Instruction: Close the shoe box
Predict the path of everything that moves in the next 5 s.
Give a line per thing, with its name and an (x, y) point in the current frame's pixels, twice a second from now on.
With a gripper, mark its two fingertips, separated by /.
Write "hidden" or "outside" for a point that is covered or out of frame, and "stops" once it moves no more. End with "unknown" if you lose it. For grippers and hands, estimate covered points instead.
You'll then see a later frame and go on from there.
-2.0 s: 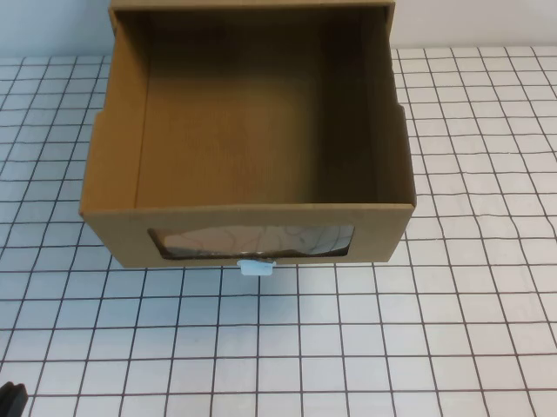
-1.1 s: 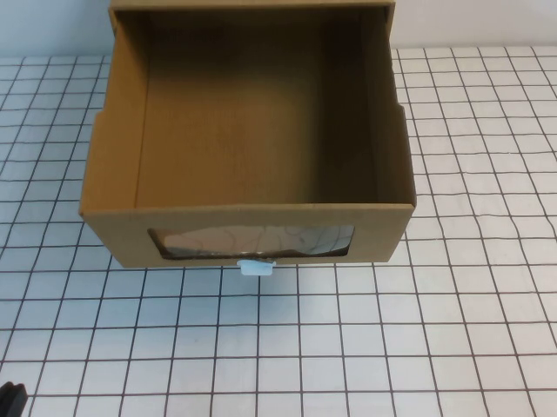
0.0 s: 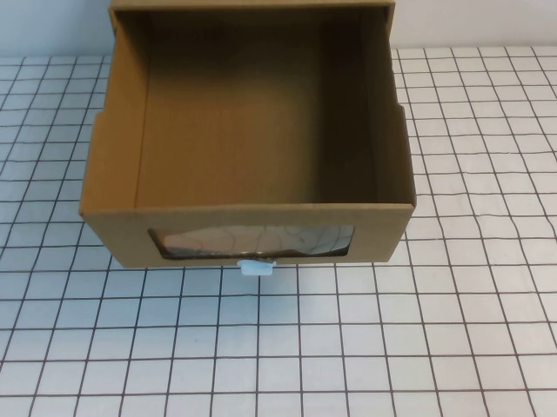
brown cardboard shoe box drawer: (248, 136) (248, 136) (248, 136) (248, 136) (248, 136) (248, 136) (248, 134) (247, 117) (248, 92) (250, 76) (250, 75)
robot's right gripper: outside outside outside outside outside (356, 305)/(356, 305) (208, 392)/(208, 392) (194, 272)/(194, 272) (214, 168)/(214, 168) (197, 135)/(197, 135) (199, 114)/(199, 114)

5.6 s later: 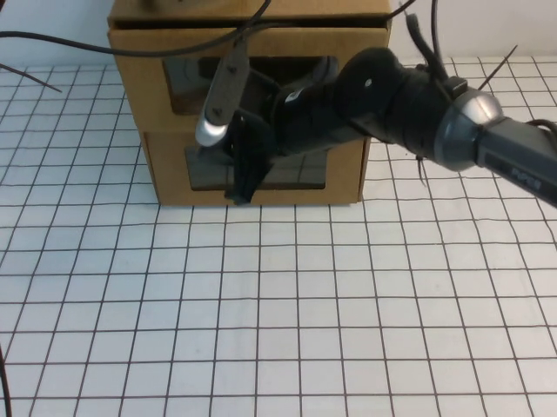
brown cardboard shoe box drawer: (250, 75) (248, 74) (248, 74) (248, 73) (249, 72) (252, 70) (252, 67) stops
robot's right gripper: (207, 155)/(207, 154) (170, 159)/(171, 159) (169, 106)/(169, 105) (225, 74)/(225, 73) (233, 66)/(233, 66) (250, 60)/(250, 59) (235, 40)/(235, 40) outside outside outside outside

